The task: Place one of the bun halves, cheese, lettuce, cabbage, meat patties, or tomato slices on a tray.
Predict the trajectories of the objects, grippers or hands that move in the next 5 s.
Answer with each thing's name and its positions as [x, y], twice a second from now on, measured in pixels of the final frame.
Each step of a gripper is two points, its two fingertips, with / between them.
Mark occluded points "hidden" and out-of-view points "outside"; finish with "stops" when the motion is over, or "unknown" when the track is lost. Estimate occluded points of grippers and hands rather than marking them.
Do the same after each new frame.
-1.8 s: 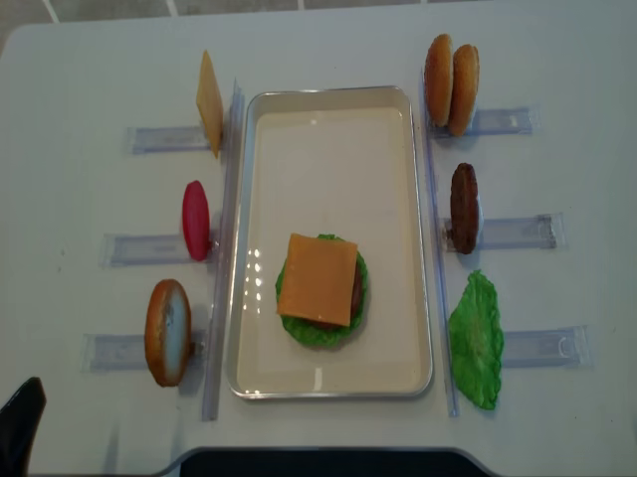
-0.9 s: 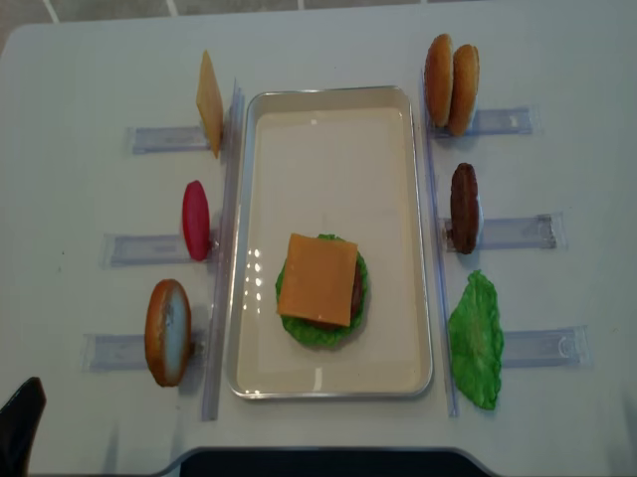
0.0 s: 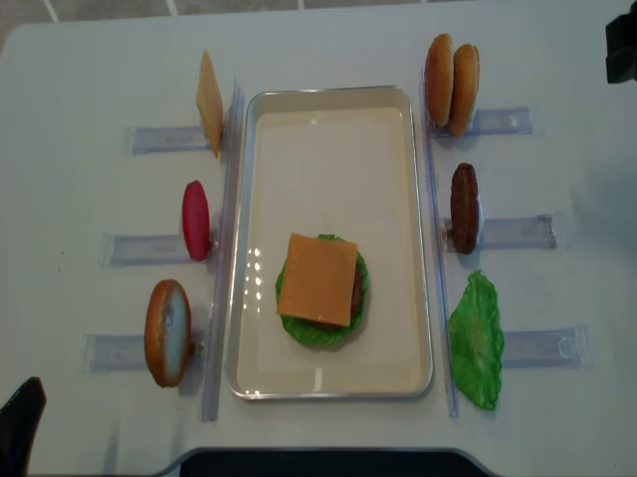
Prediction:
sesame top bun half: [439, 80] [439, 80] [439, 80] [439, 80] [439, 80] [439, 80] [439, 80] [438, 79] [438, 79] [439, 73] [427, 51]
right gripper: [611, 76]/[635, 80] [579, 15]/[620, 13] outside outside outside [418, 44]/[464, 42] [417, 44]/[463, 42] [420, 59]/[458, 56] [427, 70]/[452, 67] [429, 63]/[454, 60] [418, 36]/[444, 35]

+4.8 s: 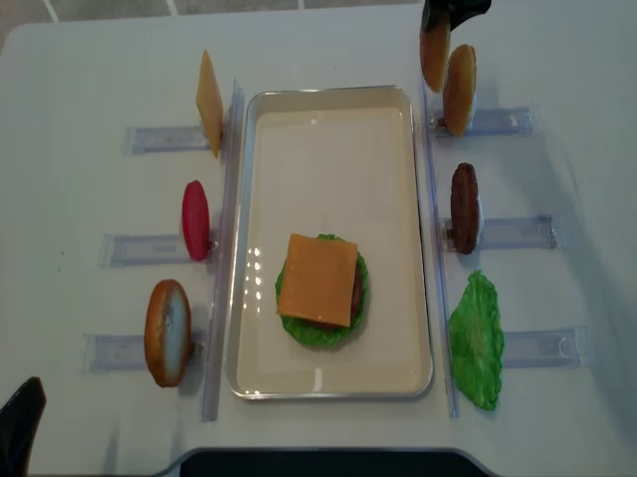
sesame top bun half: [435, 44] [409, 68] [383, 91] [349, 133] [304, 220] [302, 242] [305, 255] [306, 262] stops
right gripper: [425, 30]/[451, 28] [403, 50]/[428, 51] [381, 70]/[405, 75] [350, 110]/[374, 117] [303, 203]/[327, 209] [300, 225]/[324, 231] [303, 237]/[326, 243] [304, 244]/[328, 250] stops

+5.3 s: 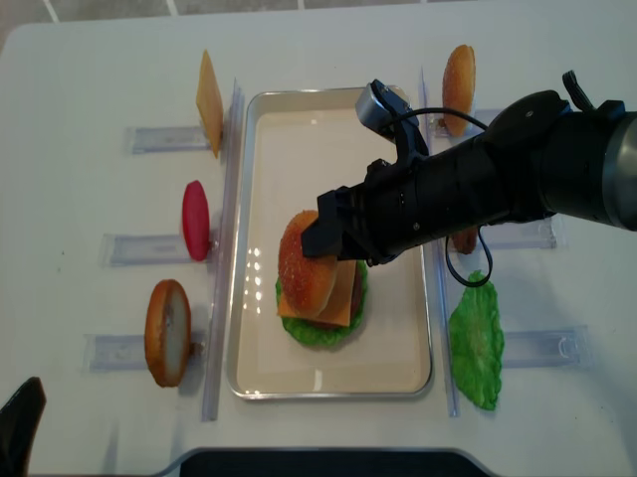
sesame top bun half: [308, 264] [314, 264] [321, 268] [326, 274] stops
right gripper: [303, 244]/[330, 252] [299, 246]/[340, 256] [312, 252]/[351, 260] [327, 242]/[362, 252] [340, 205]/[373, 213] [369, 149]/[399, 152] [508, 109]/[556, 112] [596, 115]/[629, 120] [633, 156]/[635, 165] outside outside

